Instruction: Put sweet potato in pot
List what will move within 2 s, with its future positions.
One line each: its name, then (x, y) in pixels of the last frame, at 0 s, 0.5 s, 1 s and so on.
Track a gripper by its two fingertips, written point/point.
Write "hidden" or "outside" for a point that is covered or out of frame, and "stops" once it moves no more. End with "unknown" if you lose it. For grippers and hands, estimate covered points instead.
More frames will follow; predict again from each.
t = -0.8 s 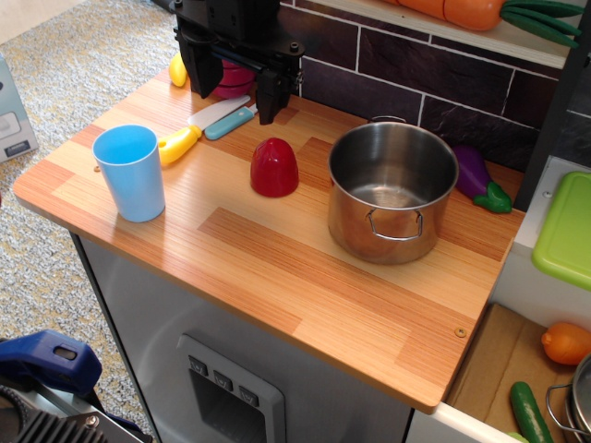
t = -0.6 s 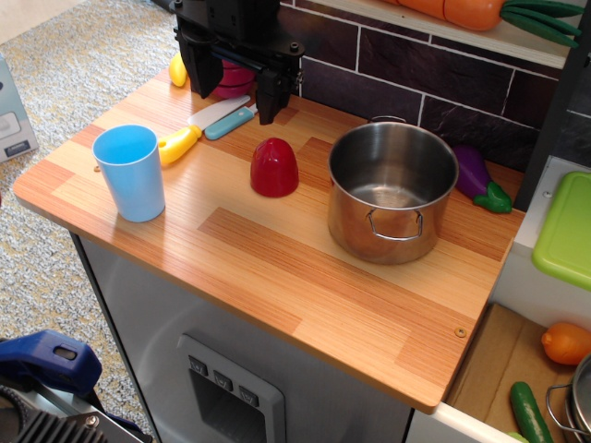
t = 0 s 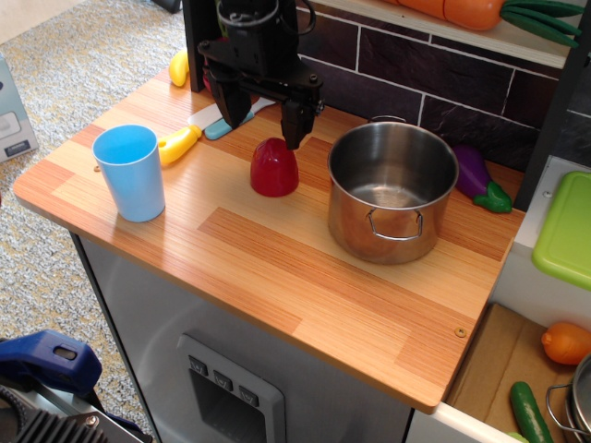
red sweet potato piece: (274, 168) (274, 168) (272, 171) (261, 135) (307, 86)
black robot gripper: (234, 127)/(293, 150) (244, 157)/(297, 174) (246, 169)/(295, 185) (237, 136)/(286, 155) (283, 88)/(337, 108)

